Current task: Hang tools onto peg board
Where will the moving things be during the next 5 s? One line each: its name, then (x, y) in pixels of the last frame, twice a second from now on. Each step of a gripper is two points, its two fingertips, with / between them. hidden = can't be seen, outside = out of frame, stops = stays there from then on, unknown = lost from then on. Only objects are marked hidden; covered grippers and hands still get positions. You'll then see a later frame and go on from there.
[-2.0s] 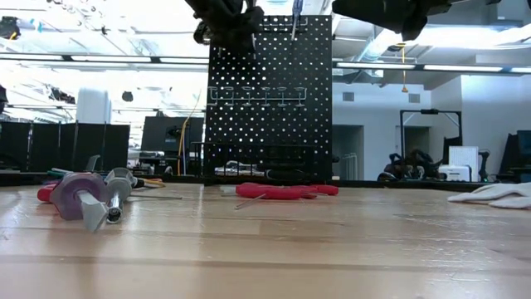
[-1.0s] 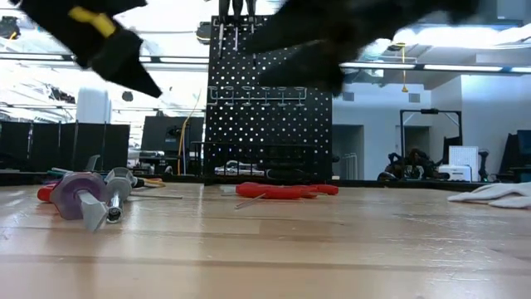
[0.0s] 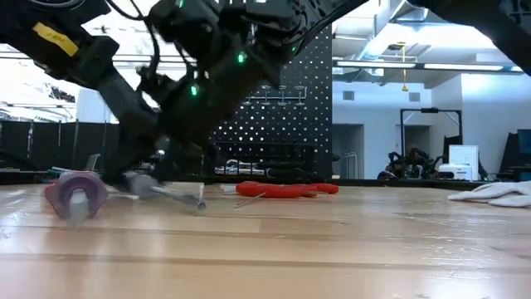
gray-handled nut driver: (161, 190) (211, 189) (265, 105) (327, 20) (345, 1) (352, 1) (357, 2) hidden hidden hidden hidden
robot's left gripper: (127, 92)/(134, 95) (127, 91)/(134, 95) (131, 91)/(139, 91) (221, 95)/(226, 91) (317, 31)/(320, 18) (366, 14)/outside (353, 43)/(354, 42) (274, 95)/(275, 95) (269, 27)/(270, 26) (268, 35)/(269, 34) (269, 39)/(270, 39)
robot's right gripper: (111, 180)/(145, 188) (131, 189)/(147, 192) (196, 84)/(204, 90) outside outside outside outside outside outside/(330, 8) outside/(313, 26) outside/(313, 26)

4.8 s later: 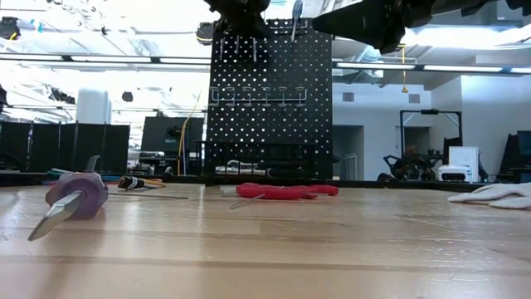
gray-handled nut driver: hidden hidden (267, 0) (265, 0) hidden hidden hidden (261, 6) (266, 6) (275, 3) (283, 2)
robot's left gripper: (267, 42)/(268, 41) (267, 40)/(269, 40) (264, 37)/(266, 37) (262, 36)/(263, 35) (260, 35)/(261, 34) (257, 28)/(258, 28) (238, 37)/(239, 36) (256, 65)/(258, 64) (261, 63)/(262, 61) (275, 48)/(278, 43) (277, 47)/(278, 46)
robot's right gripper: outside/(313, 26) outside/(314, 26) outside/(316, 13) outside/(316, 14) outside/(316, 18) outside/(316, 18) outside/(320, 23) outside outside outside outside

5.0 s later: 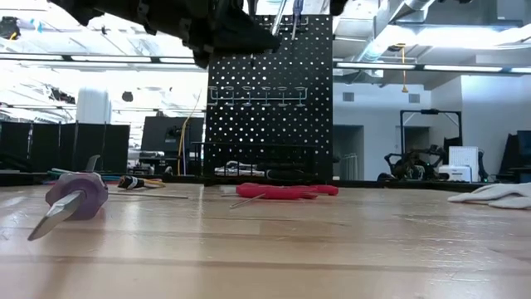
gray-handled nut driver: (283, 2) hidden hidden (269, 1) (269, 10) (267, 23) stops
flathead screwdriver with clear red handle: (72, 201) (72, 201) (72, 201) (72, 201) (72, 201) (72, 201) (72, 201) (72, 201) (72, 201) (72, 201) (96, 194)
robot's left gripper: (277, 47)/(278, 46) (263, 42)/(264, 42) (260, 17)/(261, 16) (262, 36)/(263, 35) (259, 49)/(263, 46) (252, 50)/(263, 46) (243, 46)/(253, 47) (123, 98)/(108, 103) (28, 124)/outside (101, 139)/(50, 145) (110, 191)/(49, 207)
robot's right gripper: outside outside/(325, 17) (355, 4)/(354, 39) outside/(353, 34) outside/(353, 33) outside/(353, 34) (356, 1)/(355, 37) (326, 63)/(330, 91) (231, 104)/(254, 131) (270, 82)/(281, 114) (333, 77)/(319, 114)

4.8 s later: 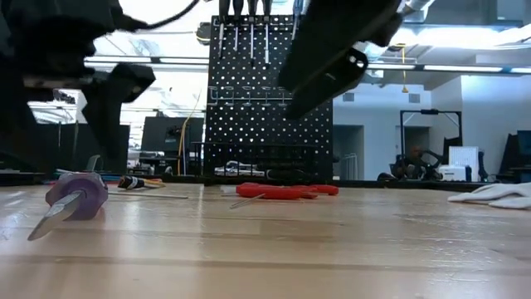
flathead screwdriver with clear red handle: (72, 201) (133, 184) (193, 167) (206, 164) (228, 182) (248, 102) hidden hidden hidden hidden (282, 6)
robot's left gripper: (116, 159)/(57, 171) (99, 201)/(66, 209) (144, 174)/(130, 175) (151, 174)/(140, 175) (152, 174)/(139, 177) (170, 129)/(166, 144) (176, 99)/(176, 111) stops
robot's right gripper: (292, 83)/(295, 116) (357, 76)/(327, 114) (286, 148)/(289, 151) (290, 187)/(290, 187) (292, 191)/(292, 191) (286, 124)/(286, 124) outside outside (276, 18)/(276, 18) (276, 33)/(277, 33) (269, 48)/(273, 52)

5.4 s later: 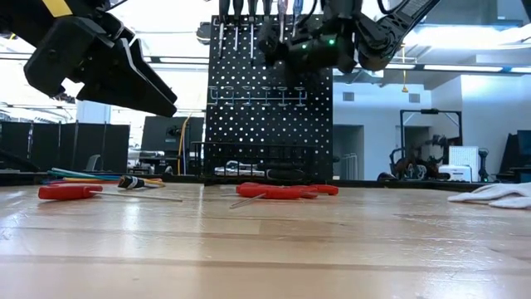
robot's right gripper: (255, 61)/(267, 72) (258, 77)/(271, 85) (273, 34)/(273, 34) (273, 38)/(274, 38) (280, 42)/(280, 42) (277, 36)/(277, 36) (282, 54)/(282, 54) (290, 56)/(290, 56) (276, 40)/(276, 40) (282, 54)/(283, 54) (283, 61)/(283, 61)

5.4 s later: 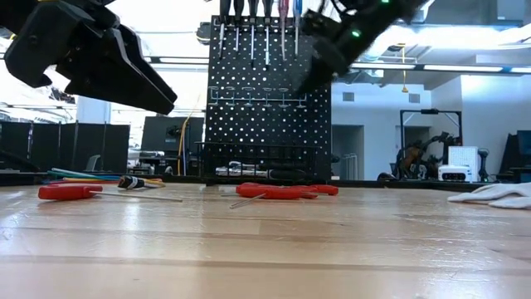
red T-handle hex key: (95, 194) (95, 194) (104, 193) (121, 193) (119, 193) (130, 193) (173, 193) (212, 194) (209, 197) (211, 197) (222, 198)
robot's left gripper: (176, 98)/(172, 109) (150, 120)/(144, 129) (37, 162)/(14, 173) (78, 198)/(85, 204) (91, 181)/(82, 202) (112, 204)/(104, 218) (164, 193)/(160, 199) (208, 136)/(208, 136) (197, 177)/(186, 191) (200, 201)/(187, 207) (203, 197)/(198, 201)
robot's right gripper: (295, 96)/(296, 96) (324, 124)/(323, 128) (302, 94)/(298, 103) (303, 87)/(298, 97) (309, 80)/(302, 94) (313, 77)/(304, 94) (281, 115)/(272, 126) (249, 134)/(253, 139) (264, 134)/(266, 140) (270, 136)/(269, 142) (287, 178)/(290, 180)

